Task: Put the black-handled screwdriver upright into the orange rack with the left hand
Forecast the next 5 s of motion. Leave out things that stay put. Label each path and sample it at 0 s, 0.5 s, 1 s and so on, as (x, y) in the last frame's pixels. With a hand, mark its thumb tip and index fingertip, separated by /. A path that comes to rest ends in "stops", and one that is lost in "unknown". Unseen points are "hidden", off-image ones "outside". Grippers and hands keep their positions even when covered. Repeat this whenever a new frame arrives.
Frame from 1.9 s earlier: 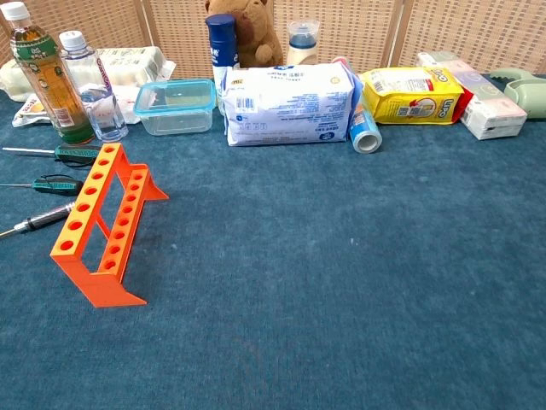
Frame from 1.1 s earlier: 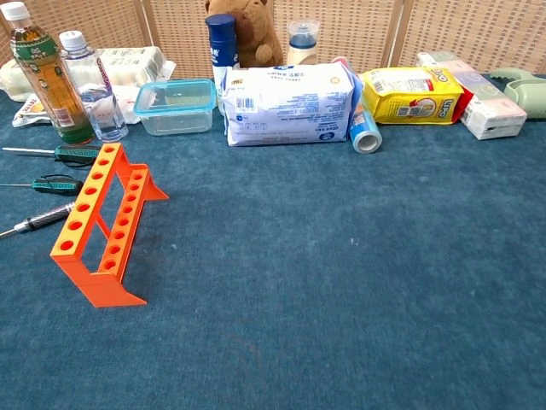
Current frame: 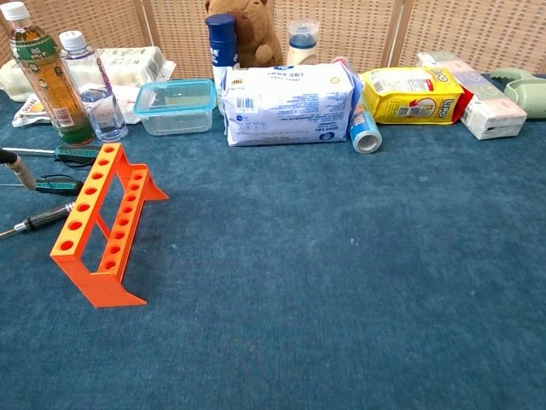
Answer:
black-handled screwdriver: (40, 220) (40, 220) (40, 220) (40, 220) (42, 208) (45, 196) stops
left robot hand: (0, 235)/(32, 187) (30, 239)/(61, 190) (42, 244)/(71, 196) (51, 250)/(76, 200) (54, 249)/(85, 193) (57, 226)/(90, 180) (57, 211)/(82, 183) (55, 220)/(80, 194) (60, 223)/(83, 197) stops

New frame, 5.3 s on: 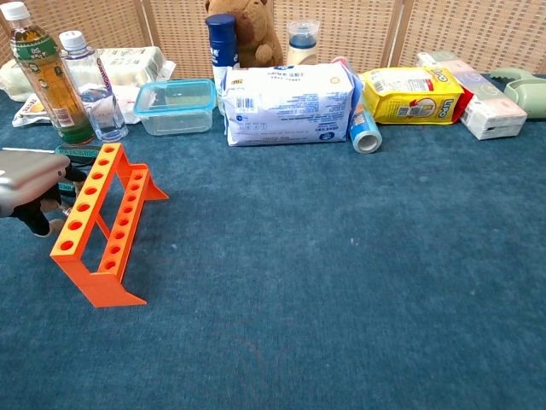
black-handled screwdriver: (48, 197) (48, 197) (41, 193) (13, 176) (3, 166) (10, 121) (25, 85) (36, 79) (41, 78) (48, 80) (53, 82)
left robot hand: (66, 223)/(83, 202) (66, 221)/(81, 202) (54, 209)/(71, 196) (24, 188)/(44, 180) outside outside outside (0, 46)/(9, 20) (1, 44)/(21, 25) (6, 43)/(32, 31) (13, 46)/(40, 35)

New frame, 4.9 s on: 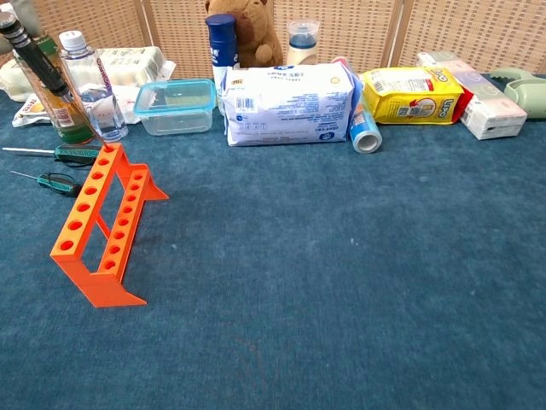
black-handled screwdriver: (52, 81) (59, 86) (67, 91) (72, 95) (85, 104) (92, 115) (95, 124) (96, 127) (95, 129) (102, 130) (102, 129)
left robot hand: (12, 45)/(39, 34) (21, 52)/(46, 41) (31, 59)/(54, 49) (37, 63)/(58, 53) (51, 71)/(70, 60) (62, 87)/(81, 76) (68, 97)/(86, 87) (70, 101)/(88, 91) (68, 102)/(86, 93) (69, 95)/(90, 85) (61, 68)/(89, 54)

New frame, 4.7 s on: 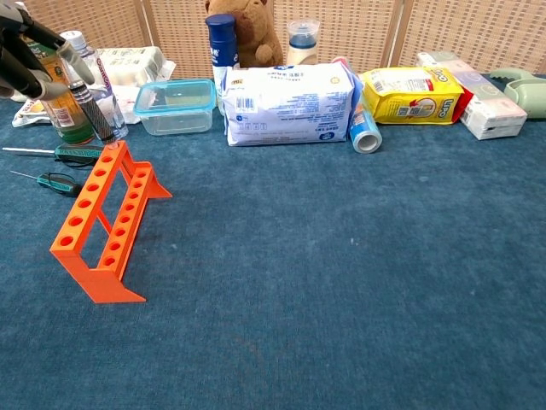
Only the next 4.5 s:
left robot hand: (67, 88)/(92, 82) (57, 55)/(87, 35) (43, 96)/(75, 72) (53, 105)/(85, 82) (60, 103)/(93, 80) (36, 104)/(70, 80) (50, 122)/(72, 87) (60, 114)/(89, 87) (38, 87)/(70, 30) outside

